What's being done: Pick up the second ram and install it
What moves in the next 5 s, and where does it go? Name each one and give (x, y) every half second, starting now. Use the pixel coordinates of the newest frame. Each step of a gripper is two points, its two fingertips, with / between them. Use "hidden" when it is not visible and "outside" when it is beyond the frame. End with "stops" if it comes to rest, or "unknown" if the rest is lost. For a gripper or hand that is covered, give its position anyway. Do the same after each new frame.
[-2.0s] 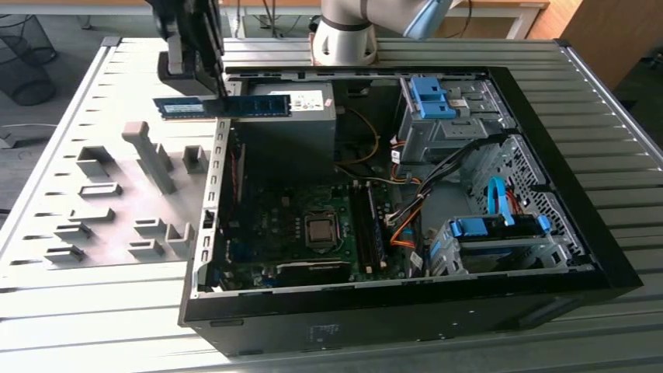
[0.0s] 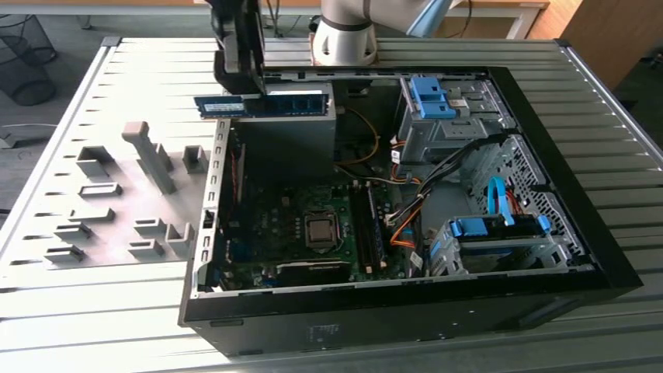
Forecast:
blue RAM stick: (262, 106) (271, 105) (280, 105) (289, 105) (298, 105) (309, 105) (324, 104) (342, 104) (353, 104) stops
gripper: (259, 110)/(259, 113) (267, 110)/(267, 112) (276, 109)/(276, 112) (284, 109)/(284, 112) (293, 109)/(293, 112) (304, 109)/(304, 112) (317, 109)/(318, 111) (335, 108)/(335, 111) (349, 108)/(350, 111) stops

